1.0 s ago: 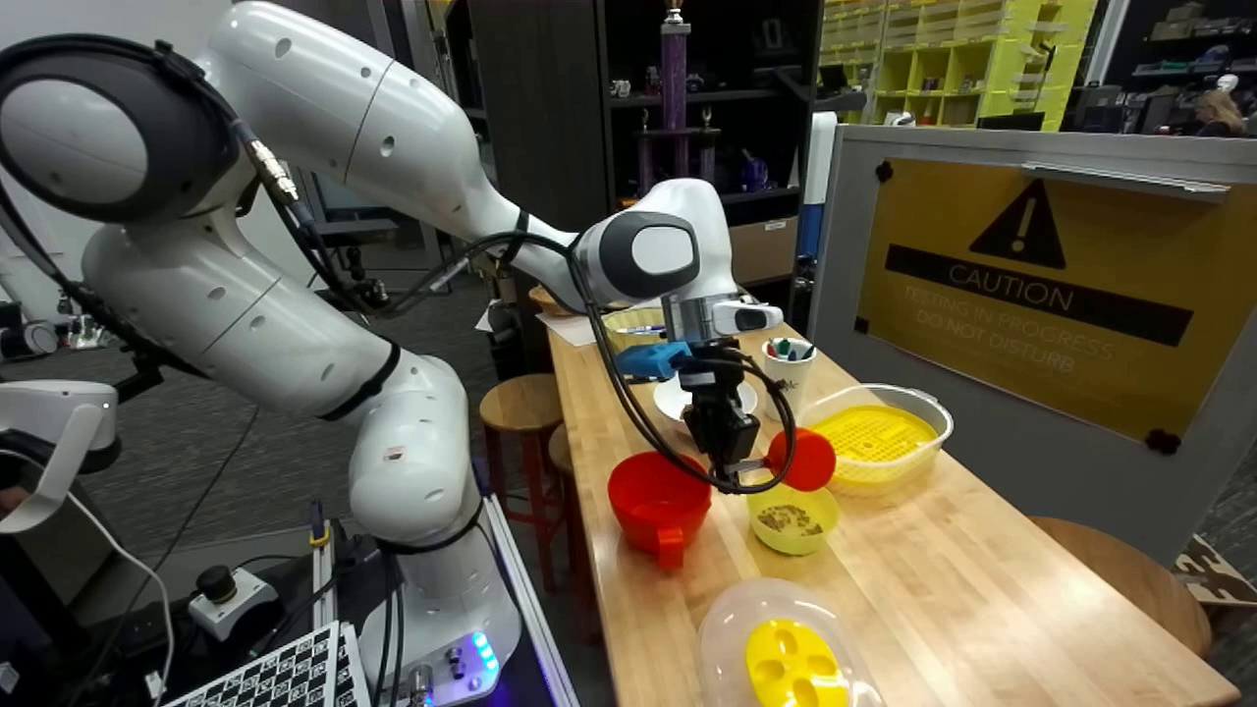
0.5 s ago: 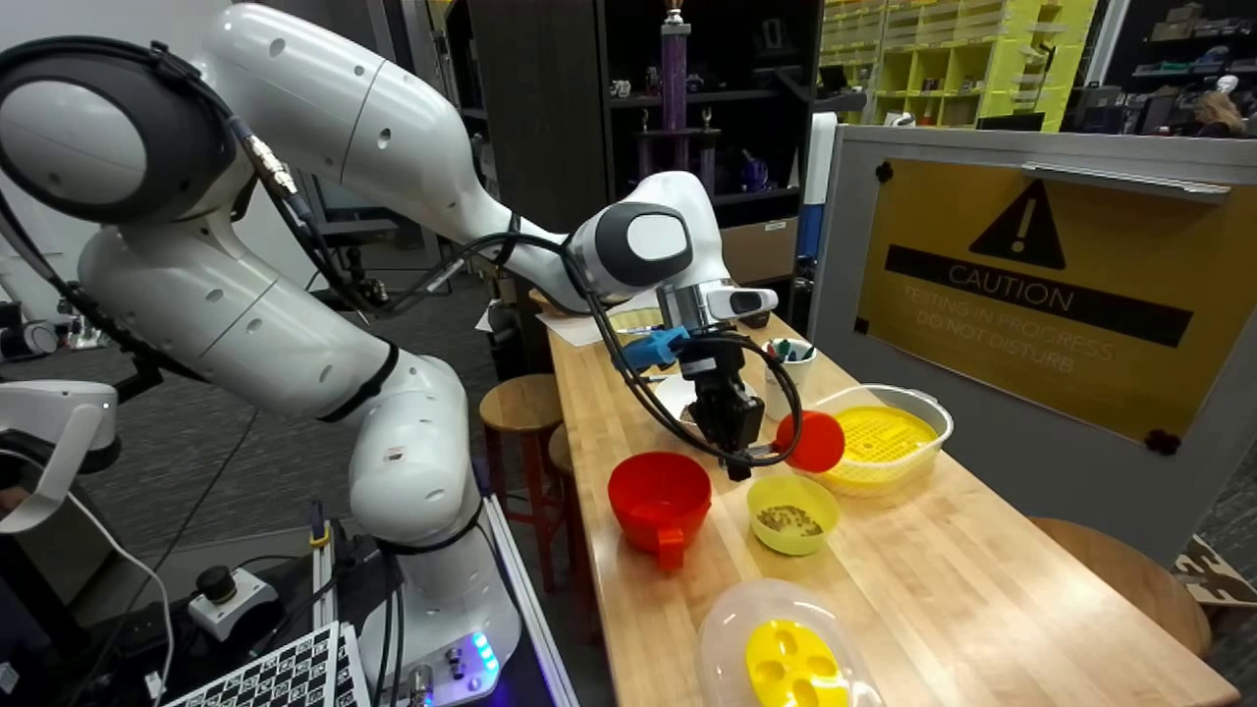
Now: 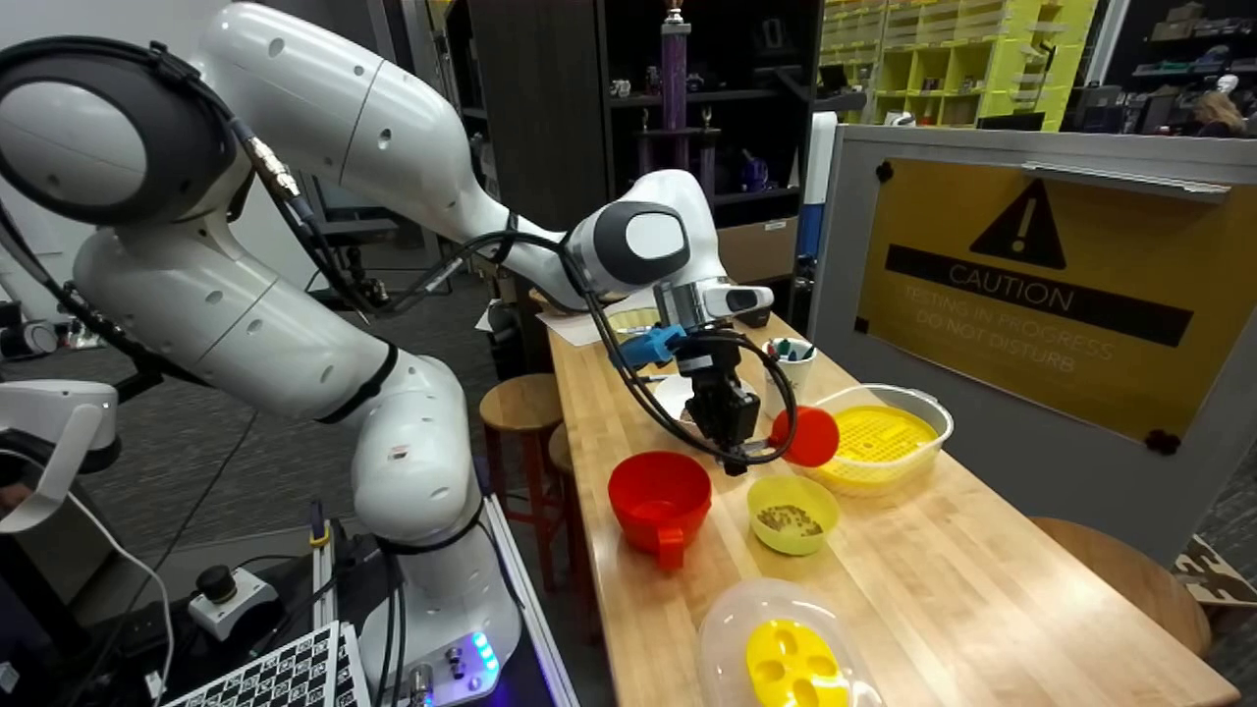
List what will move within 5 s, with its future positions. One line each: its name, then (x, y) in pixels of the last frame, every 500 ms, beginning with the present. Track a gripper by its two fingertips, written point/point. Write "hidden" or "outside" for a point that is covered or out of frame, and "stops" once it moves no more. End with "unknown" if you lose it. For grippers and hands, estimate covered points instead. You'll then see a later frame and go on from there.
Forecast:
red measuring scoop: (799, 438) (768, 440) (737, 418) (706, 402) (676, 389) (662, 375) (662, 361) (673, 366) (686, 386) (702, 409) (703, 410)
gripper: (739, 472)/(737, 472) (709, 469)/(707, 467) (683, 442)/(680, 440) (638, 422)/(636, 420) (623, 411)/(621, 408) (614, 403)/(611, 401) (628, 386)/(625, 385) (639, 387)/(636, 385) (644, 395)/(642, 394) (653, 401)/(638, 392) (673, 402)/(637, 380)

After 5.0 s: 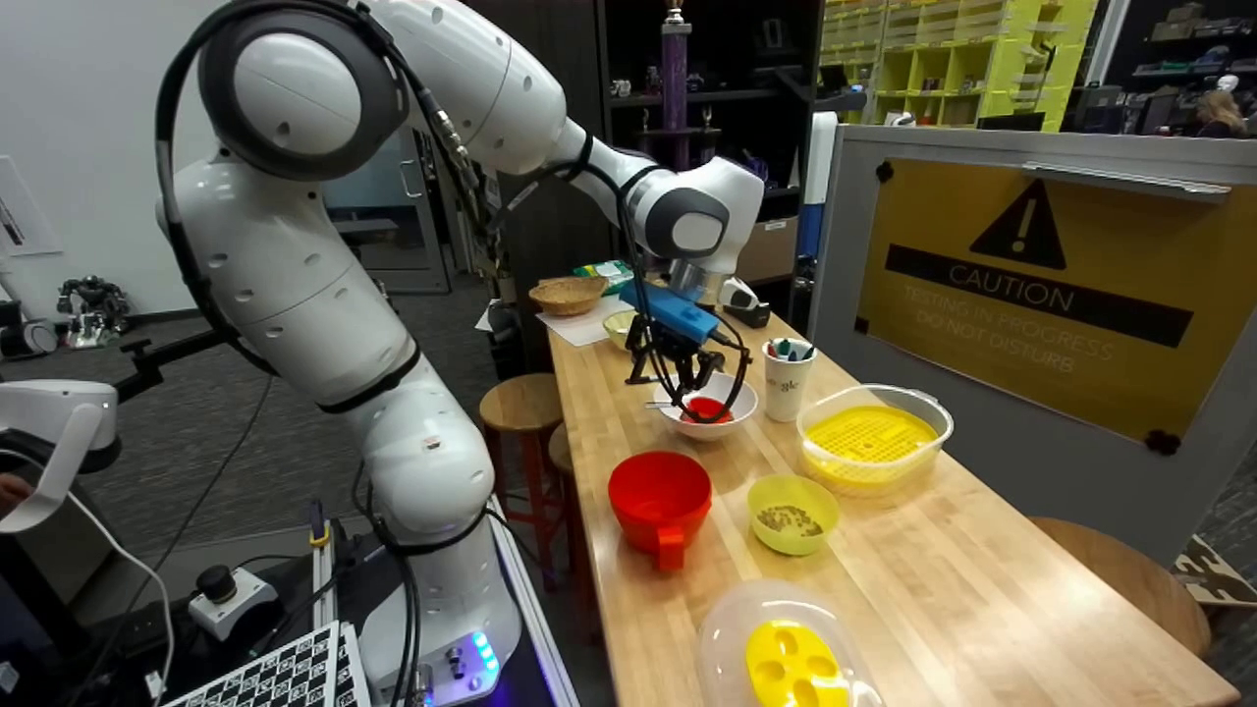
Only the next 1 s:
gripper: (673, 402)/(637, 380) (704, 423)/(658, 392) (709, 427)/(661, 395)

